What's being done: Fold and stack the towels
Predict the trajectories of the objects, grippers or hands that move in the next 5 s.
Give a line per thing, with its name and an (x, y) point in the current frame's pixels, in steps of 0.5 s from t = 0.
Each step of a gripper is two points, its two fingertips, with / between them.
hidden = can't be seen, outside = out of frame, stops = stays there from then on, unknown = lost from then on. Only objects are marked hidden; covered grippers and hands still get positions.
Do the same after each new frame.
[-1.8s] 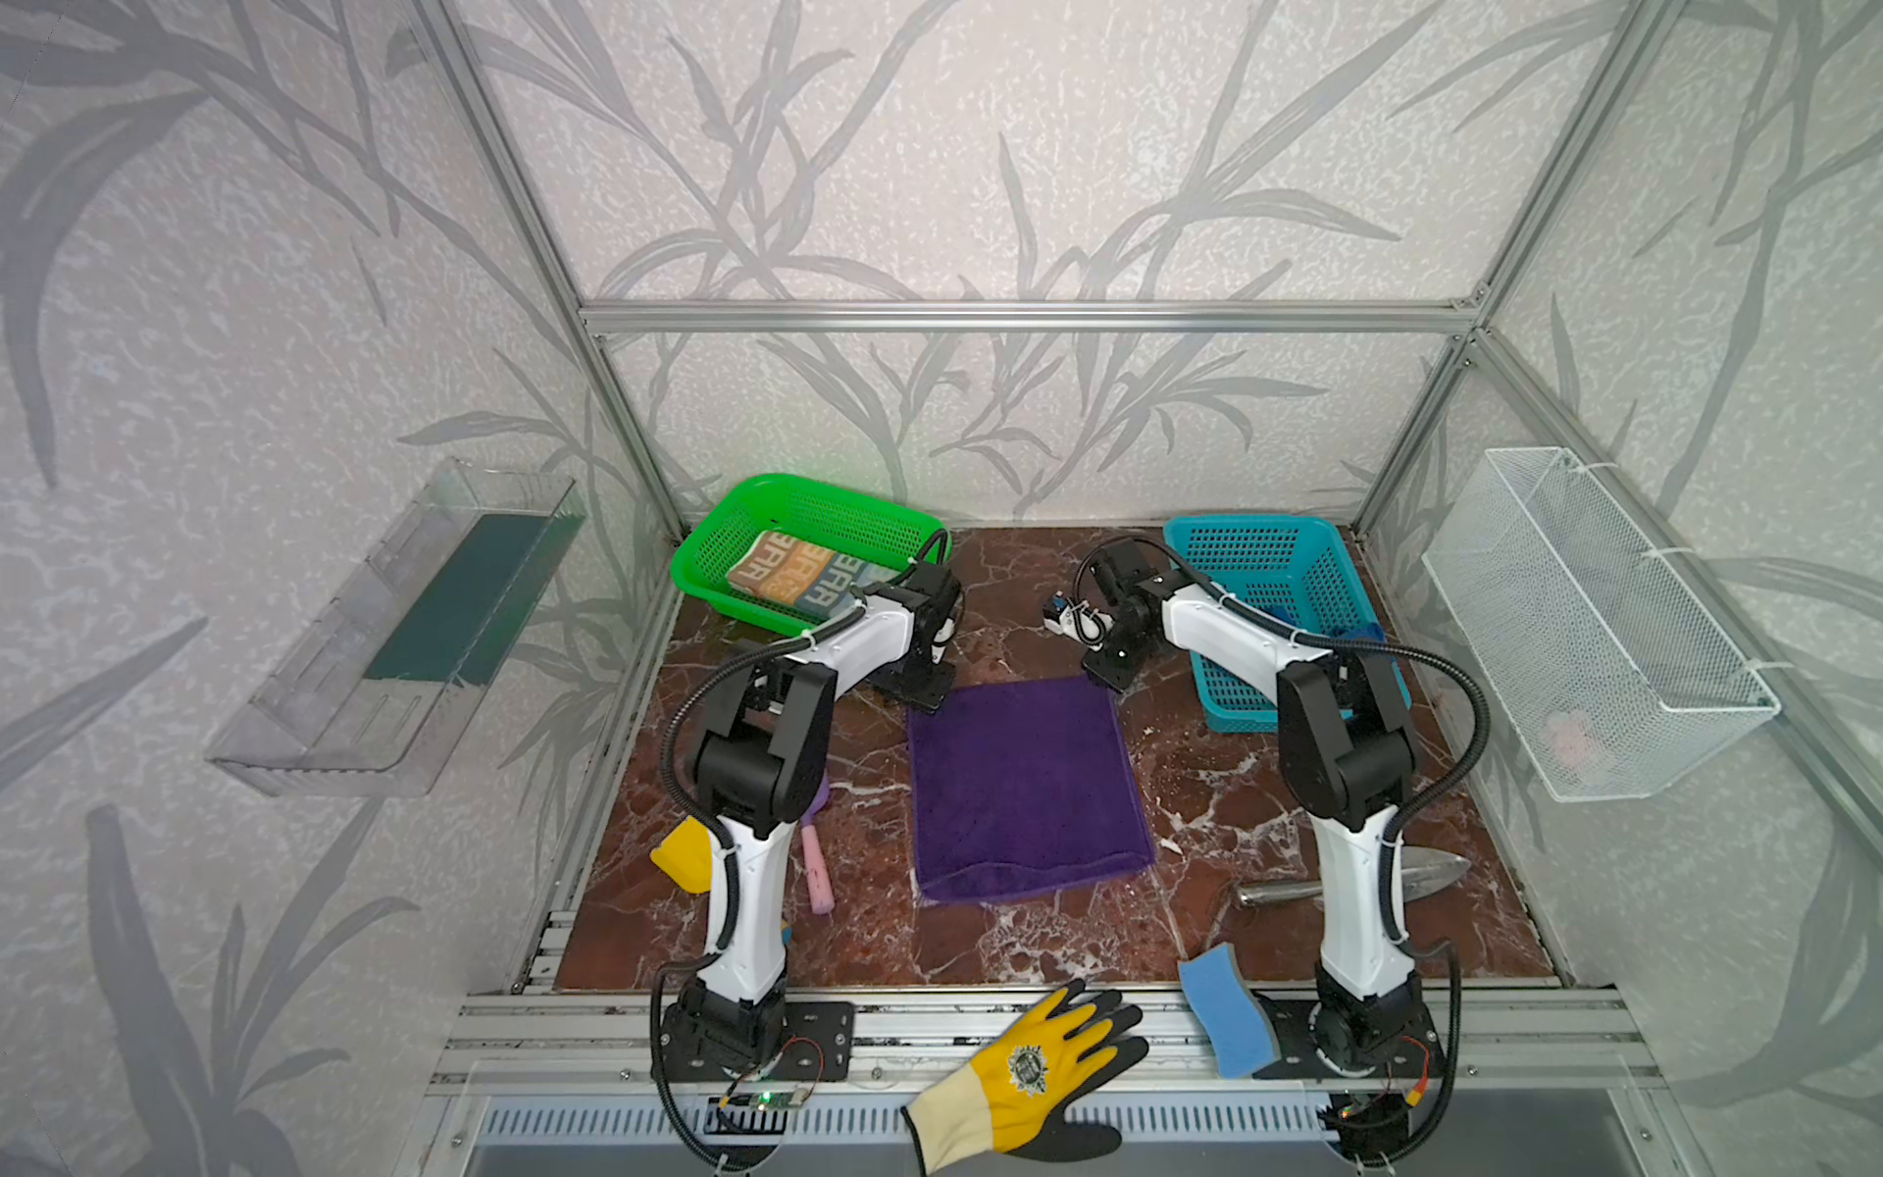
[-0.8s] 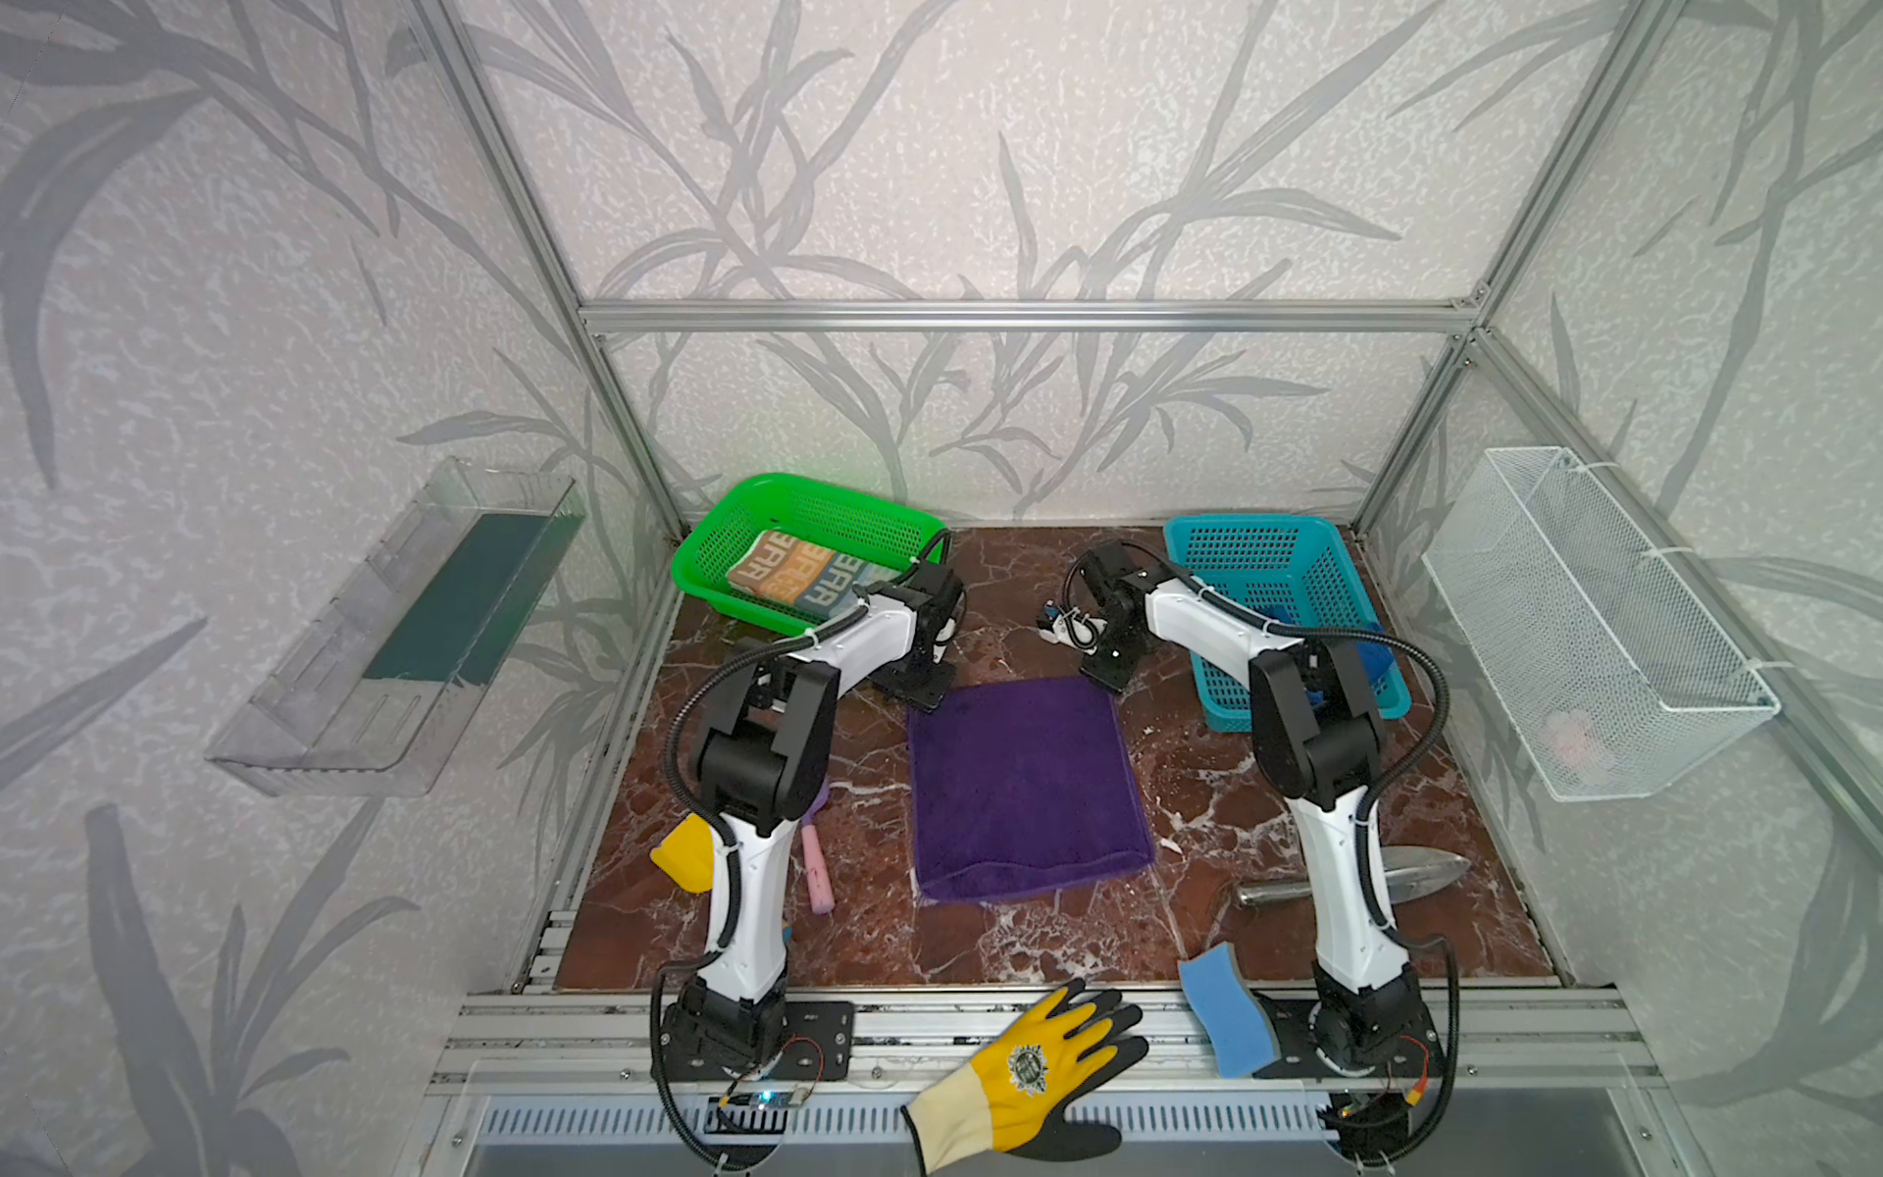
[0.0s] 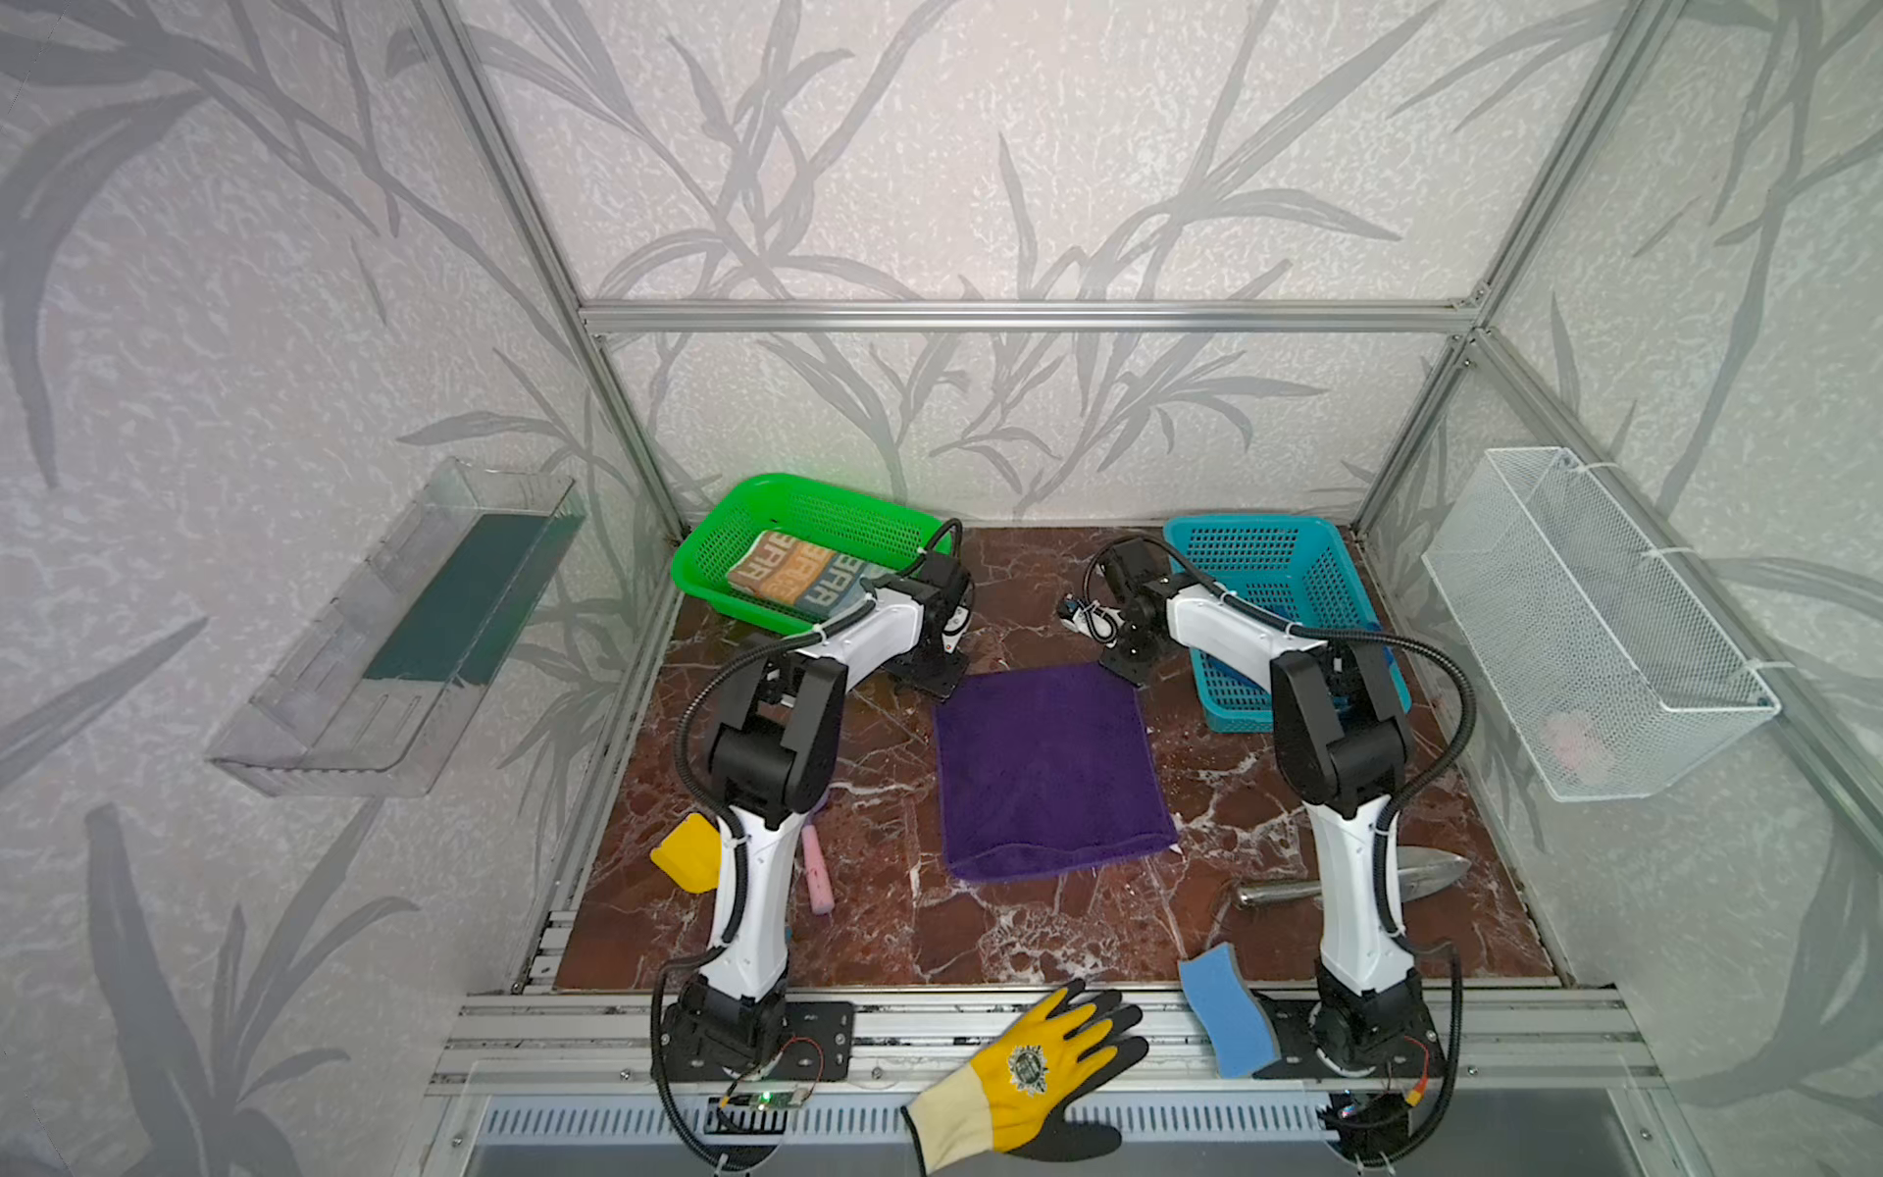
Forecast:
purple towel: (1050, 771) (1050, 771) (1050, 771) (1050, 771) (1050, 771) (1049, 770) (1043, 759) (1028, 743) (1019, 740) (1021, 747) (1027, 756)
left gripper: (930, 691)/(941, 697) (933, 685)/(945, 691) (936, 680)/(947, 686) (934, 681)/(946, 687) (933, 684)/(945, 690) (932, 683)/(943, 689) (927, 678)/(939, 684) (915, 675)/(927, 681) (906, 699)/(917, 704) (911, 732)/(923, 736) (924, 759)/(936, 762)

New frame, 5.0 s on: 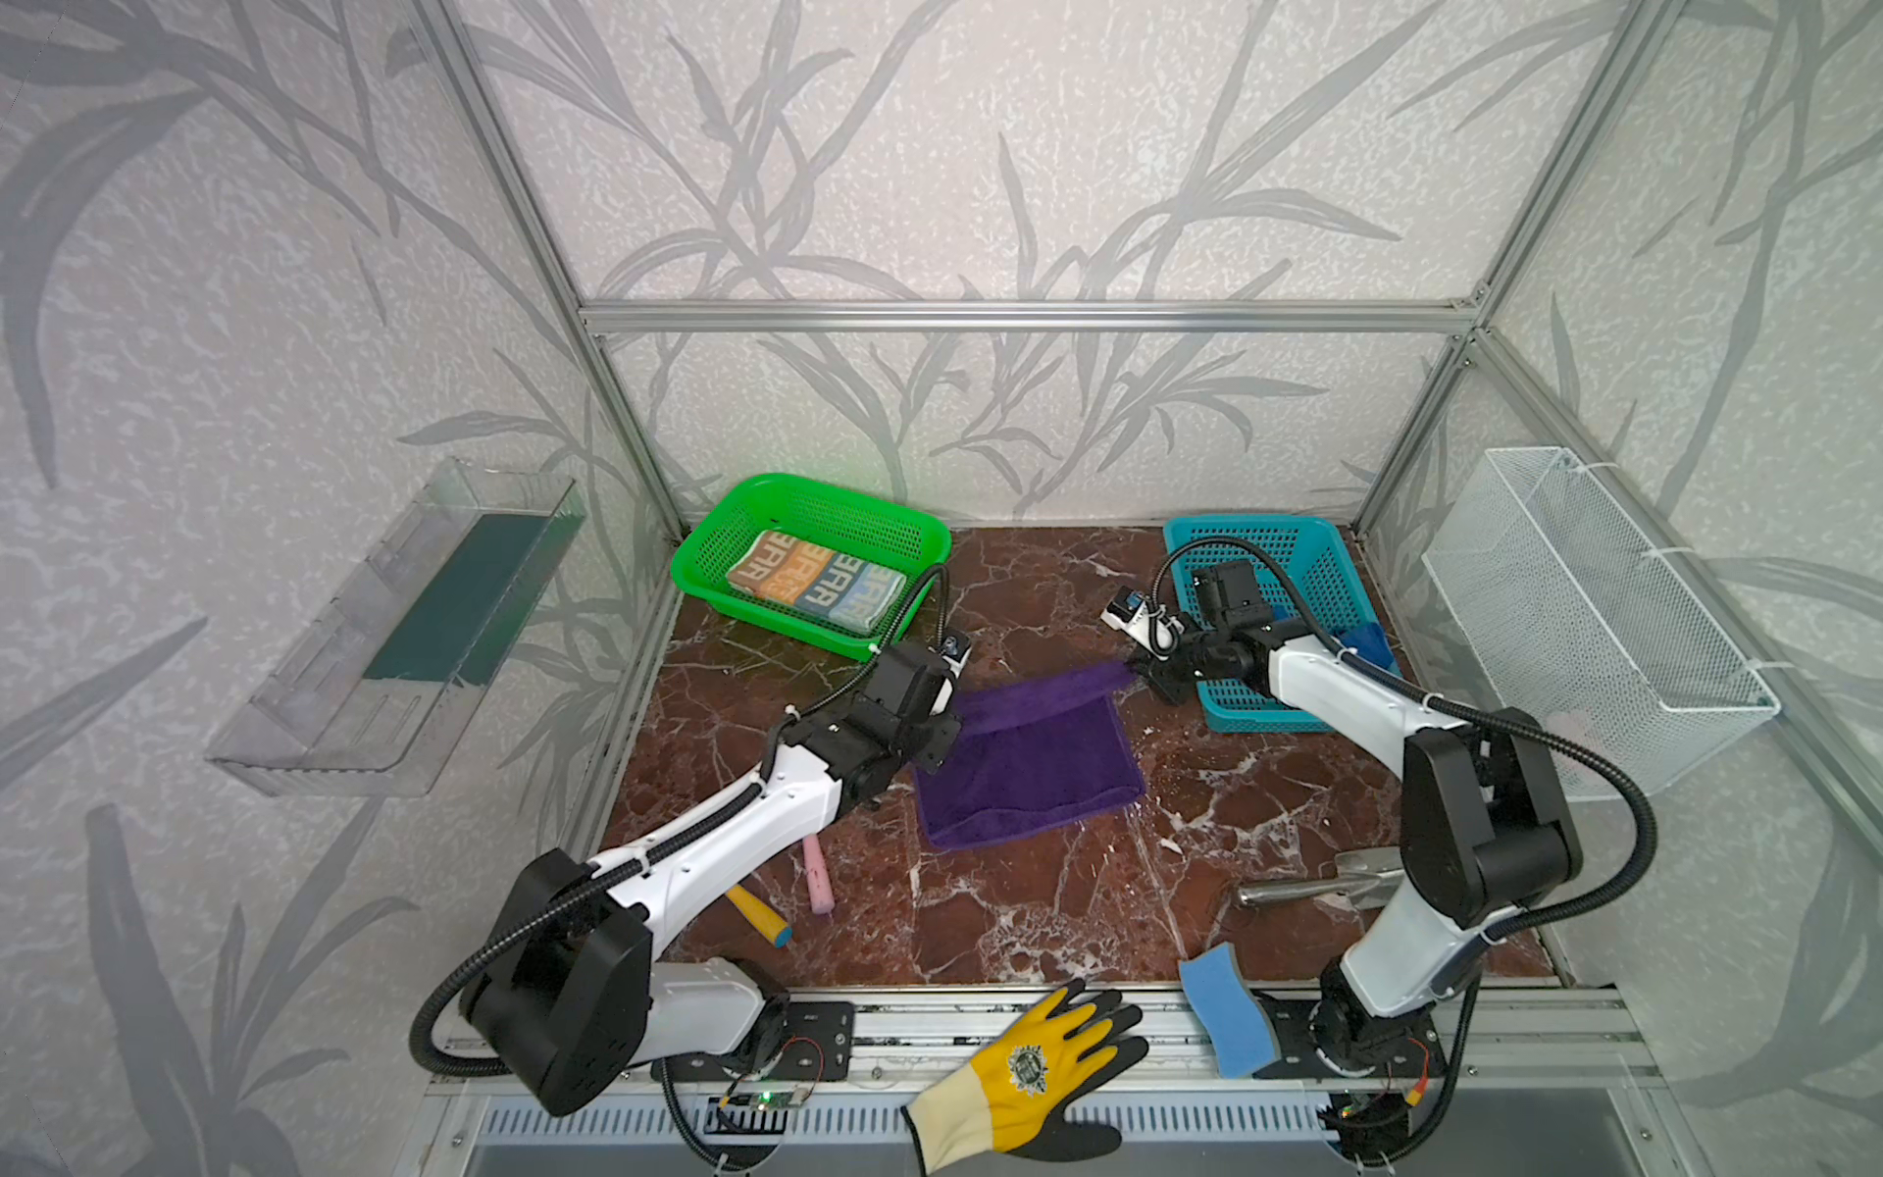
left gripper: (924, 759)/(936, 762) (921, 789)/(933, 792) (927, 806)/(938, 809) (930, 815)/(941, 818) (939, 839)/(952, 826) (948, 863)/(963, 834) (941, 859)/(949, 826) (950, 837)/(954, 810) (956, 828)/(959, 804) stops
right gripper: (1139, 671)/(1148, 680) (1141, 691)/(1150, 700) (1148, 718)/(1156, 727) (1141, 744)/(1153, 753) (1144, 750)/(1160, 761) (1147, 755)/(1167, 769) (1129, 728)/(1149, 750) (1089, 759)/(1109, 780) (1080, 775)/(1100, 796) stops

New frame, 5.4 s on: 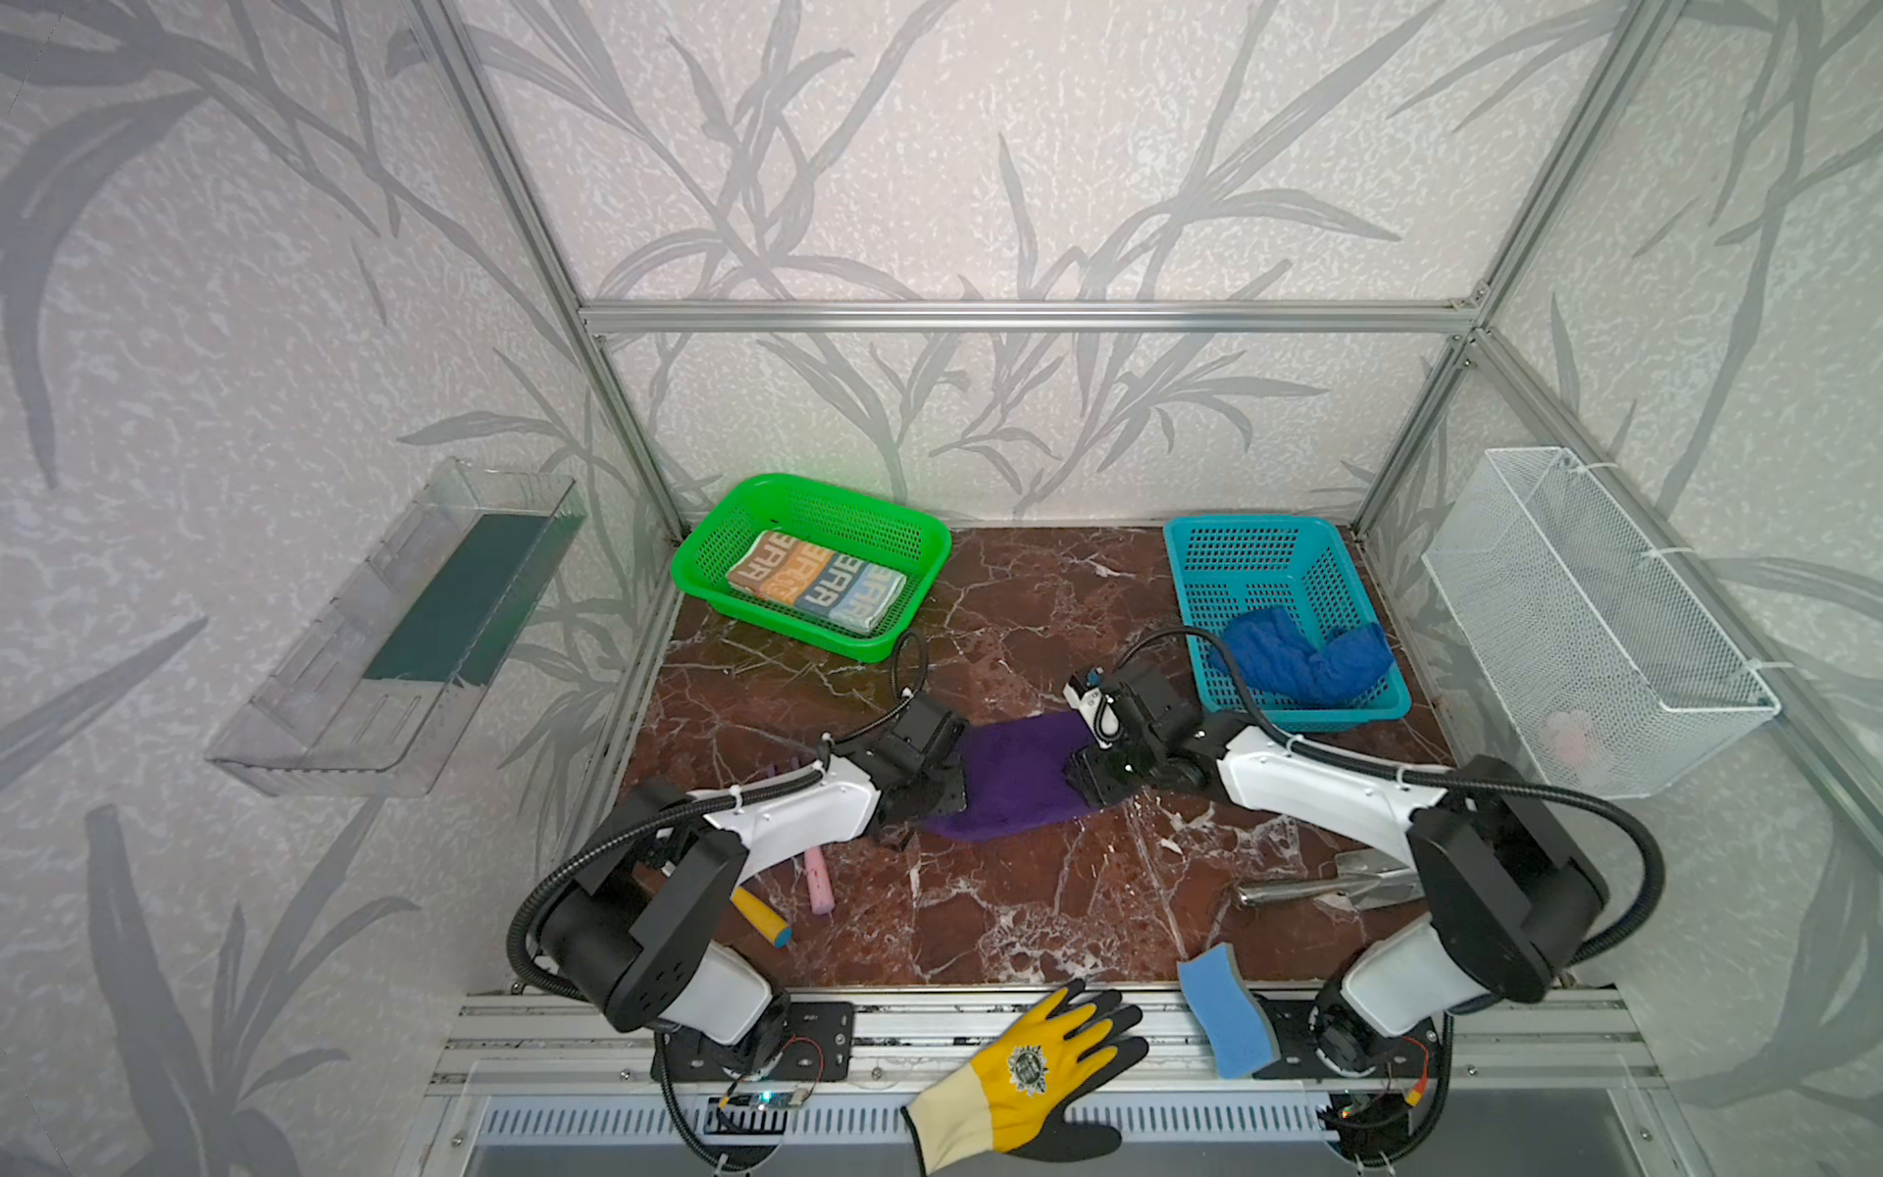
purple towel: (1021, 774) (1009, 744) (980, 683) (942, 626) (895, 602) (863, 590) (826, 587) (803, 586) stops
left gripper: (953, 806)/(956, 794) (956, 730)/(965, 718) (945, 639)/(956, 633) (901, 577)/(913, 574) (841, 556)/(853, 553) (806, 550)/(818, 547) (769, 546)/(782, 544) (733, 532)/(750, 536) (709, 512)/(730, 521) (812, 546)/(836, 538) (949, 623)/(974, 624)
right gripper: (1071, 780)/(1092, 803) (1092, 750)/(1106, 780) (1080, 759)/(1103, 800) (1067, 766)/(1098, 808) (1060, 771)/(1089, 809) (1053, 773)/(1082, 811) (1036, 772)/(1067, 810) (1025, 775)/(1056, 812) (1021, 783)/(1050, 818) (1021, 766)/(1050, 801) (1067, 704)/(1091, 739)

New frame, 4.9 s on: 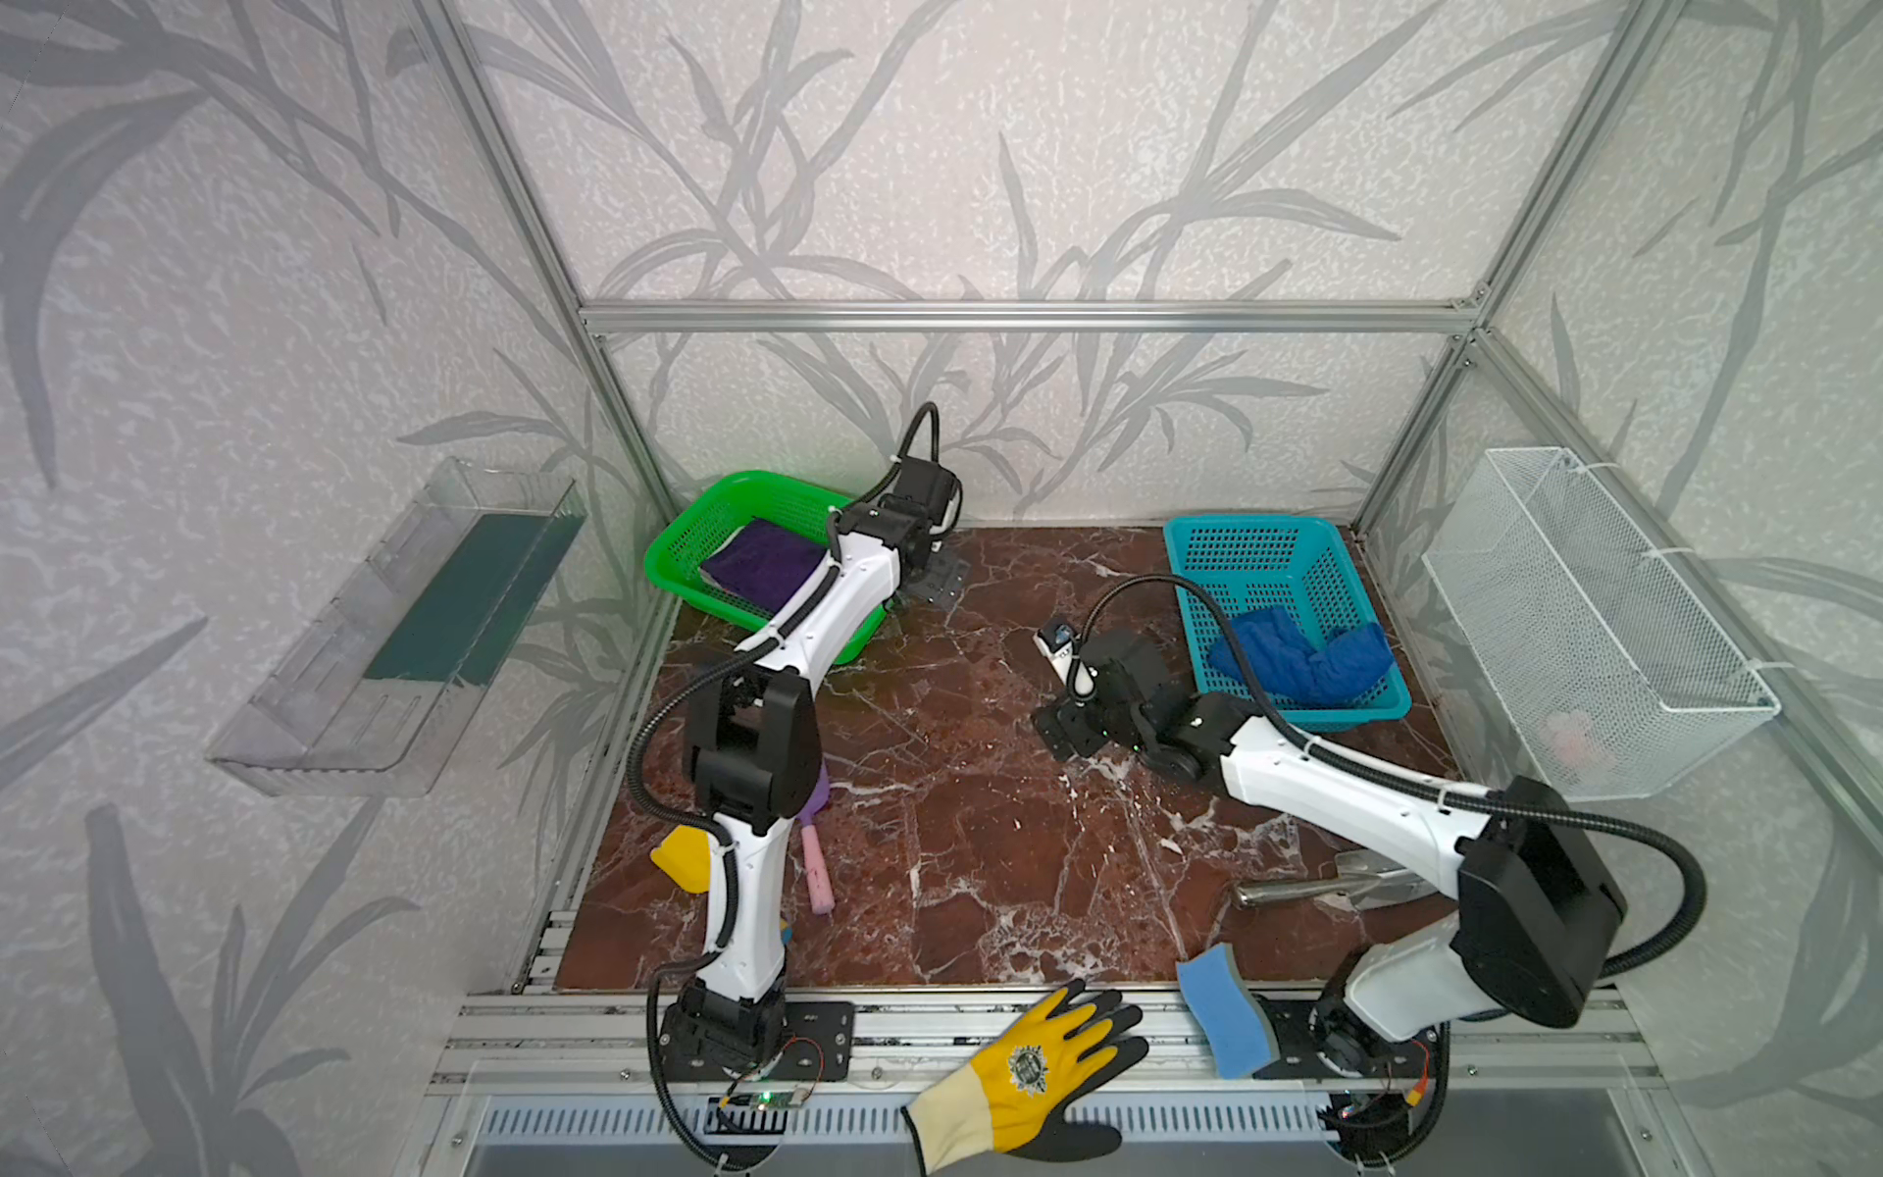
blue towel: (1300, 656) (1300, 656) (1300, 656) (1300, 658) (1299, 658) (1282, 644) (1240, 616) (1115, 637) (1054, 732) stops
left gripper: (930, 597)/(956, 606) (1024, 724)/(1048, 697) (1030, 756)/(1055, 729) (1034, 769)/(1059, 741) (1034, 766)/(1058, 737) (1030, 766)/(1054, 738) (1023, 768)/(1047, 742) (989, 772)/(1014, 745) (961, 778)/(984, 752) stops
right gripper: (1036, 721)/(1062, 756) (1192, 639)/(1206, 671) (1214, 647)/(1232, 671) (1219, 652)/(1240, 672) (1221, 653)/(1239, 671) (1229, 633)/(1243, 647) (1221, 600)/(1233, 612) (1120, 636)/(1133, 650) (1057, 692)/(1073, 707) (1074, 698)/(1091, 717) (1083, 716)/(1097, 731)

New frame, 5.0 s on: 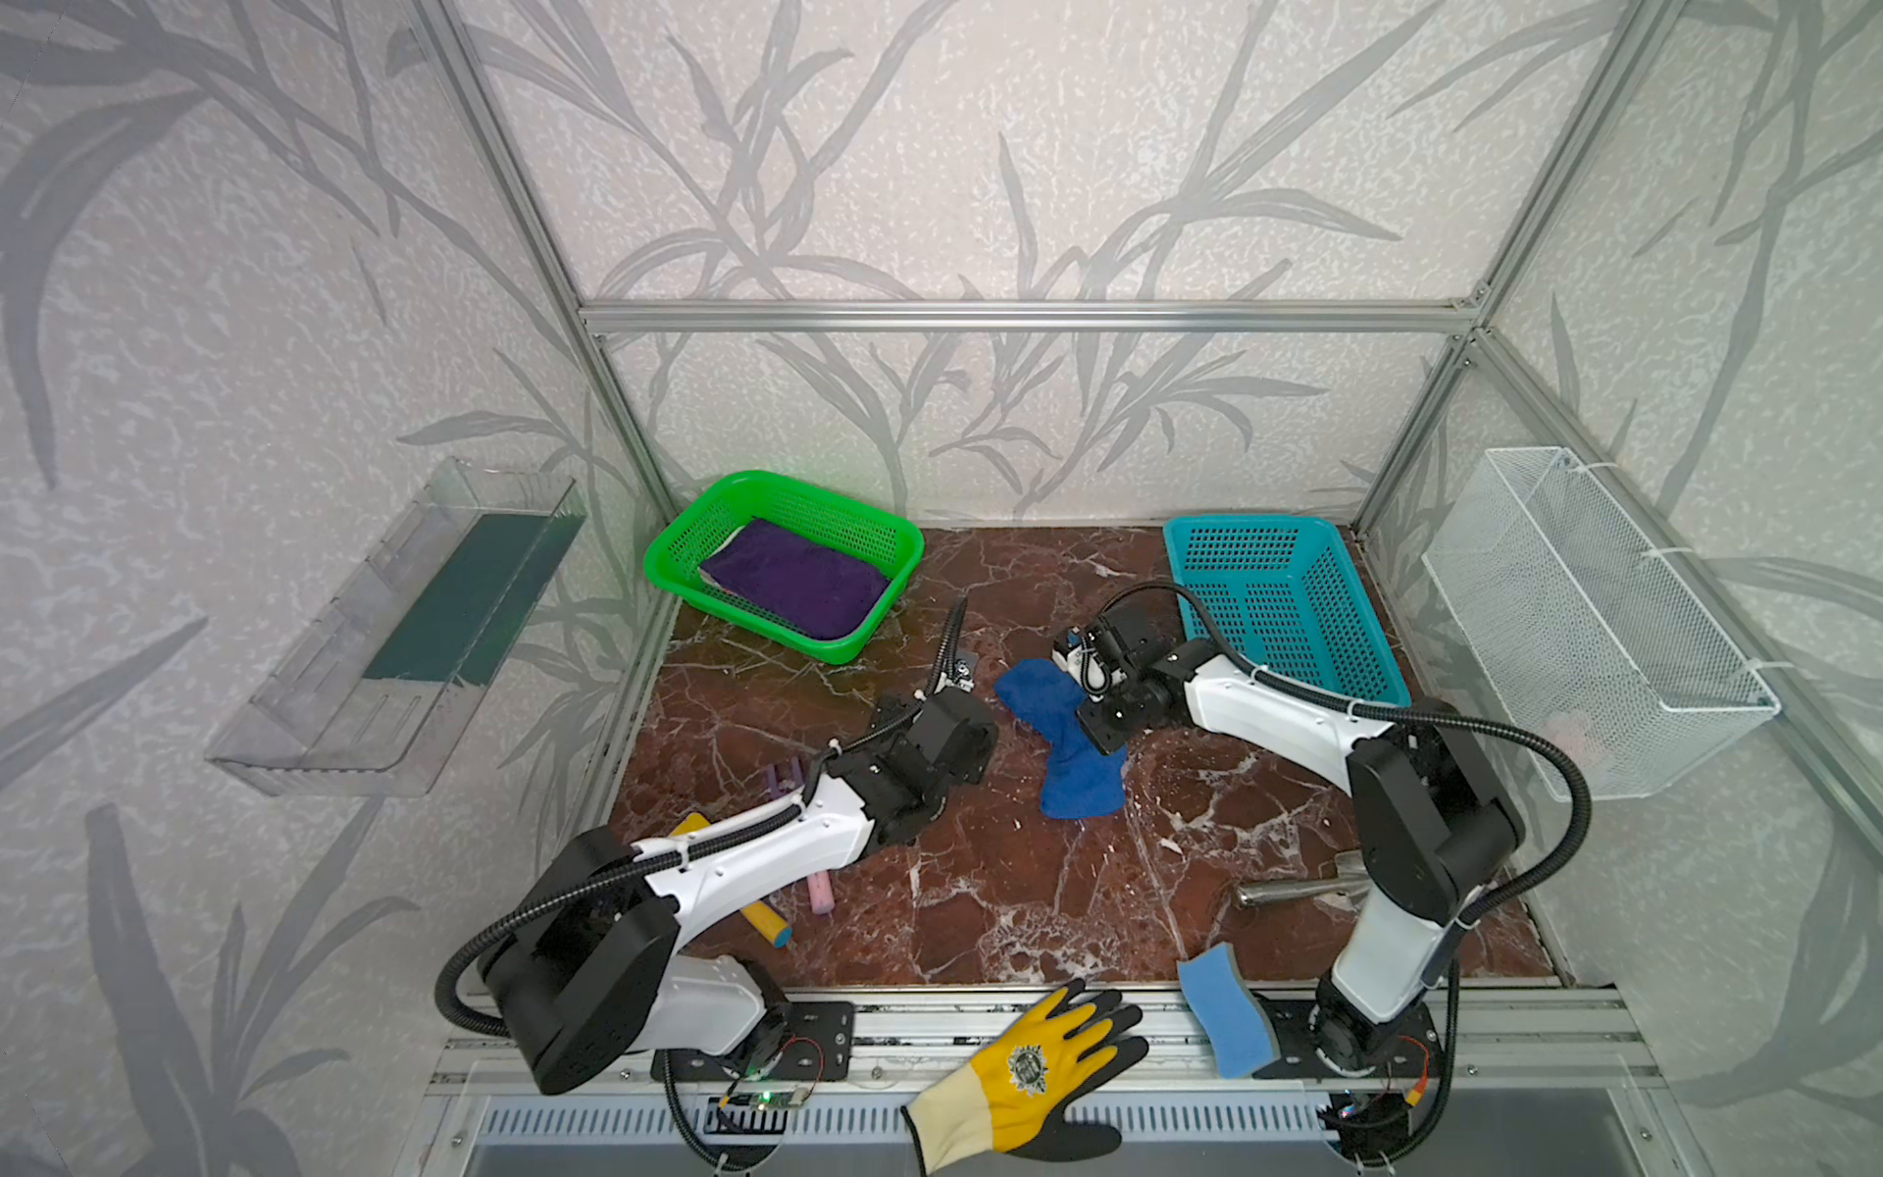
blue towel: (1068, 736) (1068, 698) (1067, 714) (1065, 756) stops
left gripper: (965, 783)/(989, 756) (965, 783)/(989, 756) (969, 785)/(991, 755) (974, 789)/(995, 753) (976, 789)/(997, 751) (973, 792)/(993, 753) (968, 791)/(986, 753) (968, 789)/(986, 751) (970, 791)/(988, 753) (995, 796)/(1014, 760) (1012, 785)/(1030, 755)
right gripper: (1083, 721)/(1097, 736) (1081, 655)/(1093, 669) (1069, 632)/(1088, 655) (1069, 669)/(1095, 702) (1106, 750)/(1133, 777) (1141, 801)/(1167, 824) (1154, 806)/(1176, 823) (1156, 802)/(1170, 814) (1151, 791)/(1166, 803) (1118, 726)/(1133, 738) (1108, 697)/(1122, 709)

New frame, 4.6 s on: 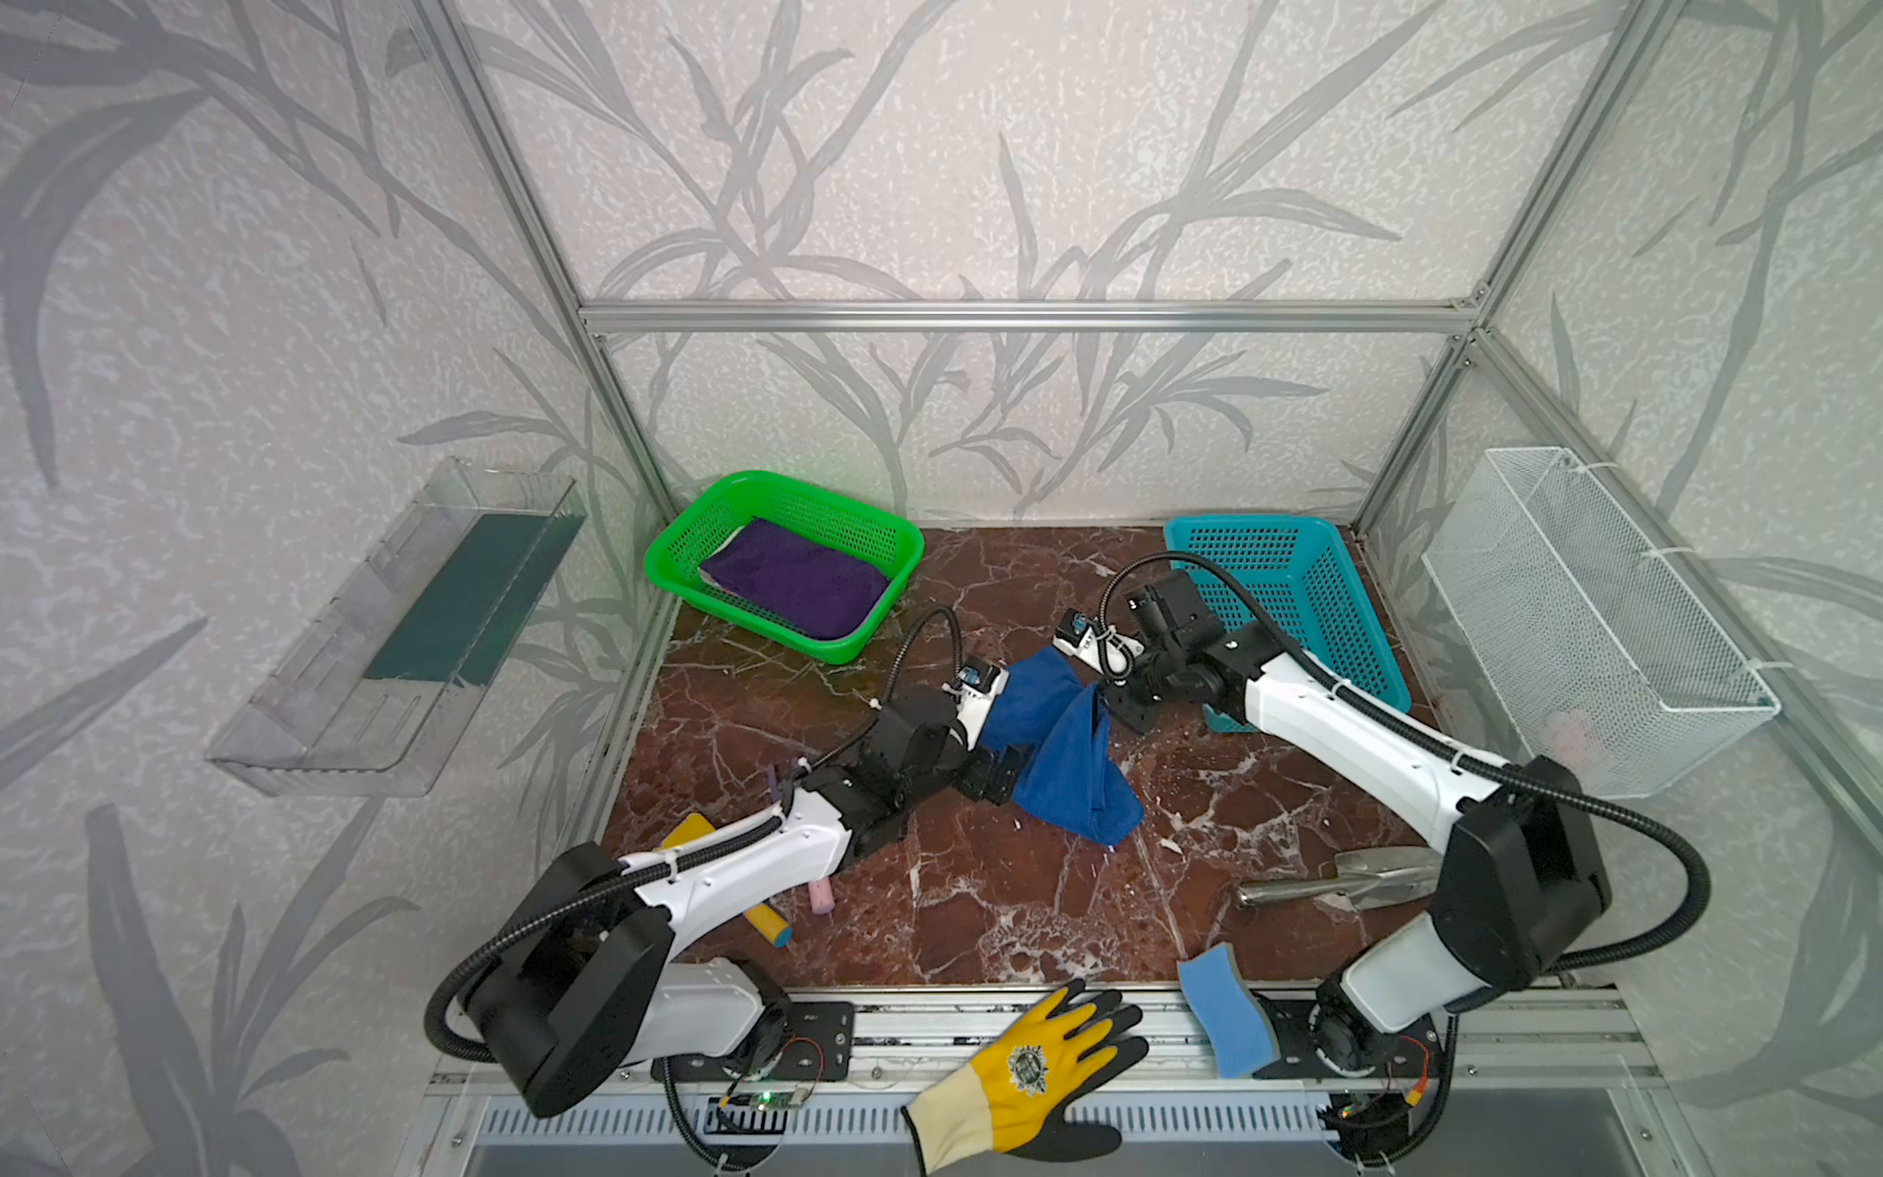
blue towel: (1062, 750) (1065, 742) (1068, 735) (1071, 727) (1039, 706) (1022, 705) (1016, 718) (1036, 724) (1025, 715) stops
left gripper: (1003, 797)/(1024, 762) (1015, 781)/(1032, 752) (1027, 764)/(1040, 742) (1039, 747)/(1048, 733) (1009, 695)/(1020, 682) (986, 684)/(998, 671) (973, 698)/(985, 683) (1039, 671)/(1062, 641) (988, 648)/(1012, 620) (966, 691)/(992, 661) (967, 732)/(993, 700)
right gripper: (1106, 703)/(1121, 715) (1109, 694)/(1123, 706) (1112, 686)/(1125, 697) (1115, 677)/(1127, 689) (1132, 639)/(1144, 653) (1118, 633)/(1131, 649) (1089, 651)/(1104, 669) (1136, 703)/(1156, 733) (1119, 731)/(1144, 758) stops

